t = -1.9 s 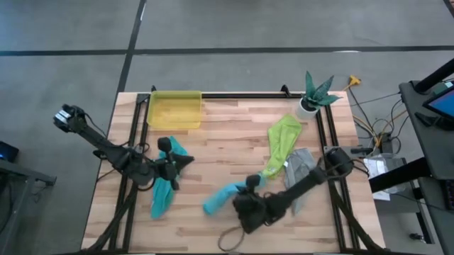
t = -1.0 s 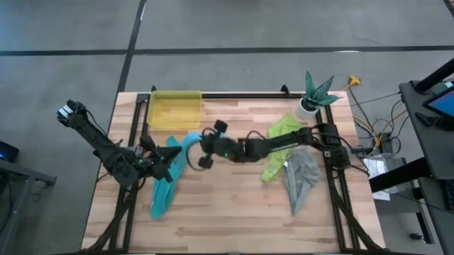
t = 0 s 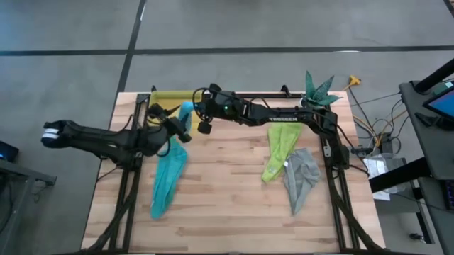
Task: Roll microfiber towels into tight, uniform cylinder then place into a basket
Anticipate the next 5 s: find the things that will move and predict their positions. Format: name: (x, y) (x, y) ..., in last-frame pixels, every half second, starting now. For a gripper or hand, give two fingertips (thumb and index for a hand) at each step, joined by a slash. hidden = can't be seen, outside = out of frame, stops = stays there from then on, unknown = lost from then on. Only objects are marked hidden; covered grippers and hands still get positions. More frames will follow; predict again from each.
rolled light blue towel: (184, 120) (186, 114) (188, 110) (185, 108) (179, 105) (173, 103) (166, 99) (162, 100) (165, 102) (172, 107) (181, 112)
yellow plastic basket: (175, 110) (175, 110) (175, 110) (175, 110) (175, 110) (175, 110) (175, 110) (175, 110) (175, 110) (178, 111) (187, 114)
robot's left gripper: (181, 106)/(188, 113) (191, 107)/(198, 114) (184, 102)/(191, 108) (180, 103)/(185, 109) (176, 101)/(178, 103) (163, 100)/(163, 100) (160, 99)/(160, 99) (152, 98)/(152, 98) (156, 100)/(156, 100) (163, 104)/(163, 104) (174, 110)/(174, 110)
robot's right gripper: (192, 104)/(192, 104) (198, 97)/(198, 97) (199, 103)/(199, 103) (201, 107)/(201, 107) (199, 104)/(199, 104) (189, 108)/(189, 107) (186, 105)/(186, 105) (179, 105)/(179, 104) (182, 110)/(182, 110) (190, 114)/(190, 113) (202, 119)/(202, 119)

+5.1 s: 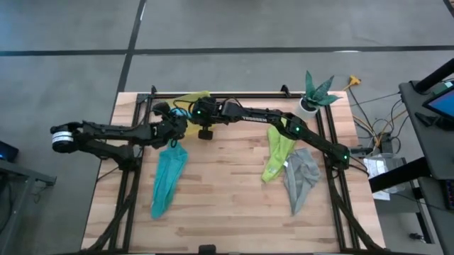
rolled light blue towel: (182, 113) (184, 117) (186, 121) (187, 123) (188, 124) (192, 125) (194, 124) (199, 123) (200, 125) (204, 129) (206, 131)
yellow plastic basket: (189, 114) (190, 114) (191, 114) (192, 115) (193, 117) (194, 118) (194, 118) (204, 117) (204, 118) (210, 123) (214, 124)
human hand: outside outside outside outside outside (224, 254)/(221, 247) (238, 252)/(232, 237) (243, 254)/(238, 249) outside outside outside
robot's left gripper: (175, 111)/(175, 111) (170, 111)/(170, 111) (168, 109)/(173, 115) (165, 105)/(171, 111) (166, 106)/(173, 112) stops
robot's right gripper: (203, 119)/(203, 119) (197, 120)/(197, 119) (201, 122)/(201, 122) (202, 122)/(202, 122) (196, 126)/(197, 121) (206, 106)/(207, 100) (216, 104)/(216, 104) (224, 116)/(224, 116) (224, 123)/(224, 123) (228, 136)/(228, 136) (229, 137)/(229, 137)

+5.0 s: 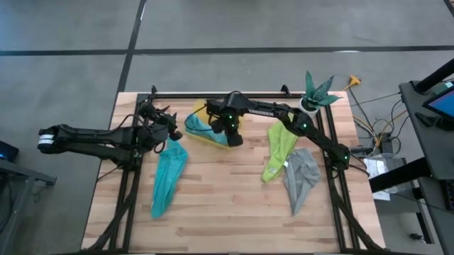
rolled light blue towel: (206, 131) (208, 132) (209, 132) (210, 132) (212, 128) (214, 122) (215, 115) stops
yellow plastic basket: (214, 124) (215, 124) (215, 125) (215, 124) (216, 122) (216, 116) (216, 109) stops
robot's left gripper: (170, 106)/(176, 112) (170, 106)/(176, 112) (170, 106)/(176, 112) (170, 107)/(176, 113) (170, 107)/(176, 113) (170, 107)/(176, 113) (170, 107)/(176, 113) (173, 109)/(178, 115) (173, 109)/(178, 115) (189, 131)/(191, 139) (190, 144)/(192, 148)
robot's right gripper: (229, 137)/(229, 137) (222, 121)/(222, 121) (209, 113)/(209, 113) (212, 119)/(212, 119) (213, 147)/(213, 147) (223, 141)/(223, 141) (219, 125)/(219, 125) (219, 133)/(219, 133) (220, 139)/(220, 139) (236, 141)/(236, 141) (247, 143)/(247, 143)

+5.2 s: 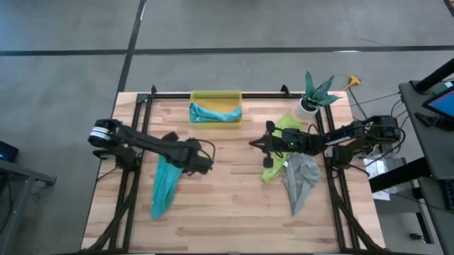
robot's left gripper: (180, 149)/(182, 152) (173, 155)/(180, 161) (176, 159)/(186, 165) (178, 161)/(187, 167) (179, 155)/(187, 161) (182, 153)/(185, 156) (185, 151)/(185, 151) (189, 173)/(189, 173) (181, 162)/(184, 164) (184, 164)/(191, 169) (175, 168)/(182, 174)
robot's right gripper: (249, 144)/(249, 144) (253, 146)/(253, 146) (255, 148)/(255, 148) (259, 150)/(259, 150) (261, 151)/(261, 151) (254, 147)/(254, 147) (244, 142)/(244, 142) (249, 147)/(249, 147) stops

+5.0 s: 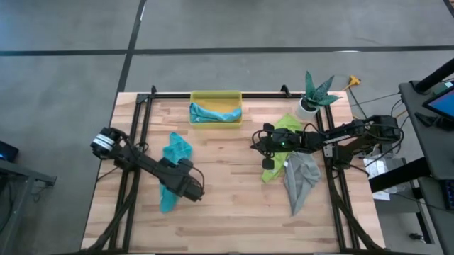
teal microfiber towel: (174, 171) (174, 171) (174, 171) (174, 171) (174, 171) (174, 171) (174, 171) (174, 170) (172, 168) (172, 163) (175, 159)
robot's left gripper: (175, 168)/(182, 174) (171, 167)/(178, 173) (172, 168)/(179, 174) (171, 168)/(178, 174) (172, 171)/(179, 177) (170, 165)/(177, 171) (173, 163)/(180, 169) (173, 166)/(179, 173) (169, 160)/(175, 167) (171, 156)/(174, 159) (190, 153)/(190, 153)

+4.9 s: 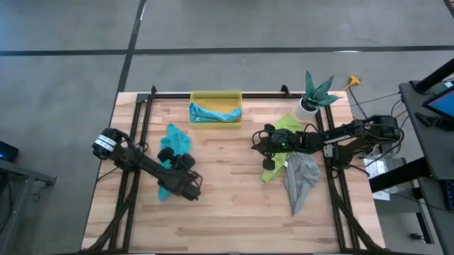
teal microfiber towel: (172, 159) (187, 159) (203, 165) (203, 165) (203, 165) (205, 166) (205, 166) (209, 166) (214, 165) (221, 163) (229, 162)
robot's left gripper: (185, 152)/(185, 153) (211, 162)/(211, 162) (220, 167)/(220, 167) (220, 167)/(220, 167) (221, 168)/(221, 168) (223, 169)/(223, 169) (222, 170)/(222, 170) (223, 170)/(223, 170) (224, 170)/(227, 178) (223, 175)/(227, 185) (233, 188)/(235, 200)
robot's right gripper: (252, 148)/(252, 148) (248, 157)/(248, 157) (241, 165)/(241, 160) (230, 166)/(229, 157) (230, 170)/(229, 164) (230, 168)/(229, 165) (230, 167)/(229, 166) (234, 164)/(234, 164) (237, 158)/(237, 158) (243, 146)/(243, 146) (253, 145)/(253, 145)

